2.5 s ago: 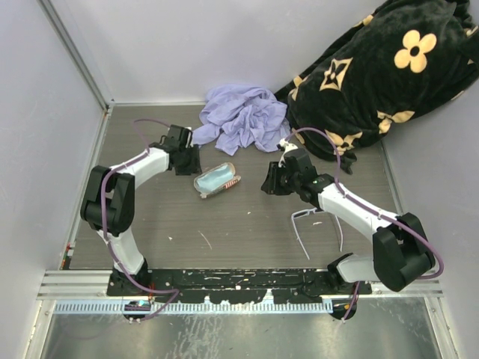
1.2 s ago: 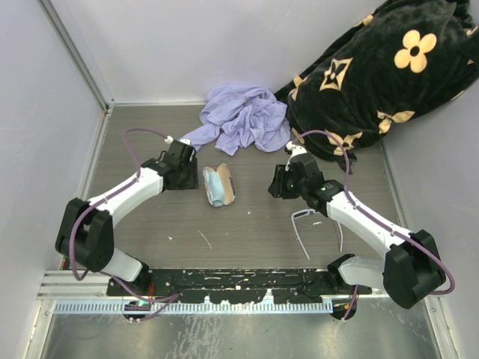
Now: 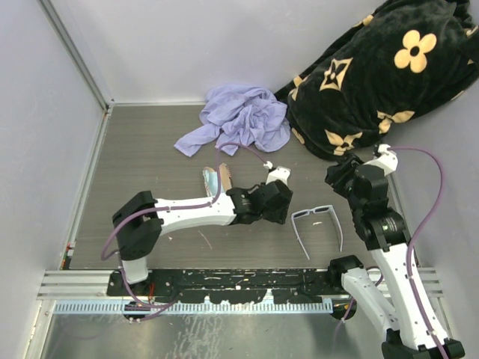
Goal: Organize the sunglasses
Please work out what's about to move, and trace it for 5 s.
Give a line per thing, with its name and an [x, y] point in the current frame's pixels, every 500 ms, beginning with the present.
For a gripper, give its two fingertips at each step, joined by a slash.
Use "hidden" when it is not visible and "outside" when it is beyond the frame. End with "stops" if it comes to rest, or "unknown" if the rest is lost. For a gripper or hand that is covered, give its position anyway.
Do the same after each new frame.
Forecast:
white sunglasses: [317, 224] [315, 224] [312, 224] [291, 223] [264, 223] [249, 223] stops
robot's left gripper: [273, 210]/[286, 215] [287, 227]/[301, 231] [290, 223]/[298, 225] [273, 214]/[274, 214] [247, 209]/[248, 209] [233, 204]/[234, 204] stops
robot's right gripper: [330, 168]/[343, 176] [331, 175]/[343, 182] [329, 176]/[341, 184] [317, 179]/[330, 184] [294, 187]/[305, 187] [263, 203]/[271, 200] [258, 208]/[265, 203] [256, 210]/[262, 206] [256, 212]/[260, 209] stops

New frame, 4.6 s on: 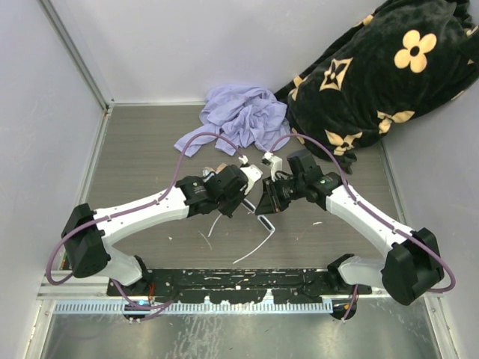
white sunglasses: [247, 224] [248, 220] [251, 211] [261, 195] [262, 192] [260, 190] [261, 190] [261, 189] [266, 184] [269, 177] [267, 170]
robot's left gripper: [233, 205]/[234, 206] [232, 201]/[238, 207] [230, 189]/[244, 199] [209, 175]/[222, 178] [221, 177]/[232, 180] [235, 181]/[244, 184] [245, 183]/[254, 186] [247, 185]/[255, 188] [241, 180]/[251, 184] [230, 180]/[239, 185] [247, 200]/[248, 200]
robot's right gripper: [256, 212]/[258, 211] [256, 211]/[258, 211] [262, 204]/[263, 203] [273, 188]/[274, 188] [271, 185]/[273, 184] [268, 183]/[269, 182] [266, 183]/[267, 183] [263, 182]/[265, 182] [269, 179]/[271, 178] [278, 160]/[279, 160] [270, 153]/[272, 153]

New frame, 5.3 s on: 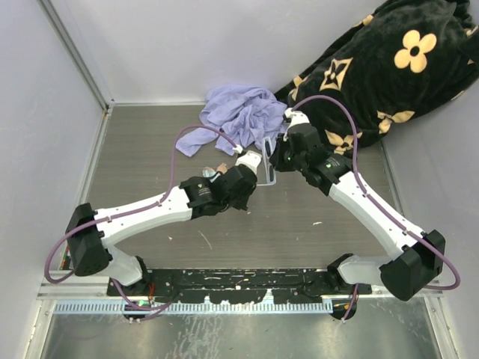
white sunglasses: [266, 166] [265, 173] [265, 180] [267, 181] [270, 179] [273, 177] [271, 179] [272, 182] [274, 187] stops
robot's left gripper: [245, 195]/[246, 195] [240, 185]/[241, 185] [252, 181]/[253, 181] [253, 181]/[254, 181] [241, 179]/[243, 180] [209, 181]/[215, 182] [196, 182]/[202, 182] [194, 182]/[198, 183] [195, 178]/[199, 179] [198, 177]/[201, 177] [203, 169]/[206, 170]
robot's right gripper: [271, 160]/[273, 160] [271, 173]/[272, 172] [267, 179]/[269, 179] [265, 182]/[267, 182] [275, 175]/[277, 175] [276, 176]/[278, 175] [274, 177]/[276, 177] [276, 181]/[277, 181] [278, 187]/[279, 187] stops

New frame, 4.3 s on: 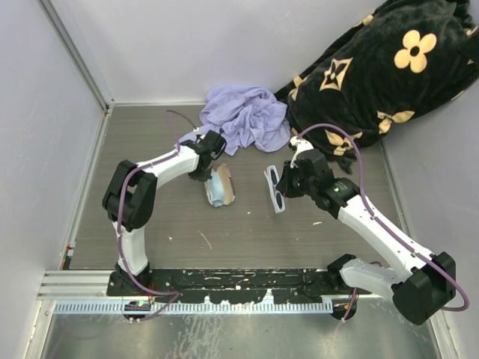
white sunglasses: [275, 189] [275, 189] [275, 188] [276, 188] [278, 188] [279, 189] [279, 189] [279, 189] [278, 188] [276, 181] [253, 171]
robot's left gripper: [196, 178]/[199, 179] [200, 172]/[203, 173] [207, 169]/[210, 170] [215, 167]/[217, 168] [227, 171]/[229, 172] [235, 178]/[238, 178] [235, 188]/[238, 189] [234, 194]/[236, 195] [232, 191]/[234, 192] [200, 176]/[210, 175] [190, 184]/[201, 179]
robot's right gripper: [278, 187]/[279, 187] [277, 187]/[279, 187] [278, 186]/[280, 186] [280, 186]/[282, 186] [281, 187]/[283, 187] [282, 188]/[284, 188] [282, 188]/[284, 187] [283, 188]/[284, 187] [284, 187]/[286, 187] [280, 180]/[281, 180] [255, 169]/[257, 169]

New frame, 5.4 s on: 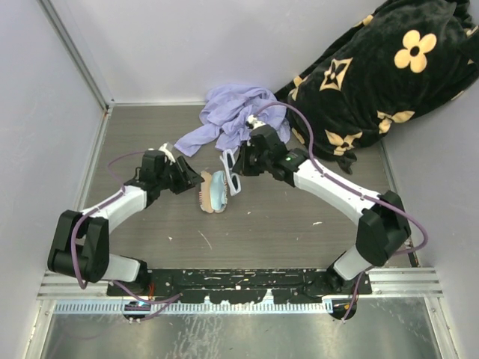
white sunglasses: [231, 172] [218, 181] [215, 186] [216, 187] [217, 188] [218, 189] [220, 190] [222, 191] [227, 191] stops
striped glasses case with blue lining: [213, 191] [213, 191] [213, 191] [213, 191] [213, 191] [214, 191] [216, 191] [218, 191] [222, 192] stops
robot's left gripper: [195, 185]/[203, 179] [195, 185]/[202, 181] [197, 187]/[203, 184] [198, 189]/[204, 185] [199, 189]/[204, 186] [200, 189]/[206, 186] [202, 190]/[208, 187] [204, 187]/[210, 185] [209, 186]/[215, 183] stops
robot's right gripper: [233, 170]/[235, 170] [218, 180]/[219, 180] [216, 182]/[217, 183] [217, 184]/[219, 184] [218, 185]/[220, 185] [220, 185]/[222, 185] [220, 186]/[222, 186] [224, 187]/[225, 187] [229, 189]/[233, 189] [231, 185]/[236, 185] [240, 183]/[243, 183]

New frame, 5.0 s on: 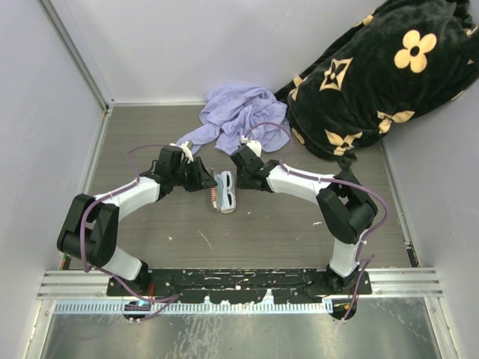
robot's right gripper: [240, 183]/[243, 183] [239, 183]/[242, 183] [238, 189]/[243, 189] [236, 188]/[241, 188] [235, 188]/[241, 188] [233, 192]/[239, 192] [232, 192]/[237, 192] [232, 189]/[238, 189] [242, 183]/[249, 183] [241, 187]/[246, 187] [237, 188]/[241, 189]

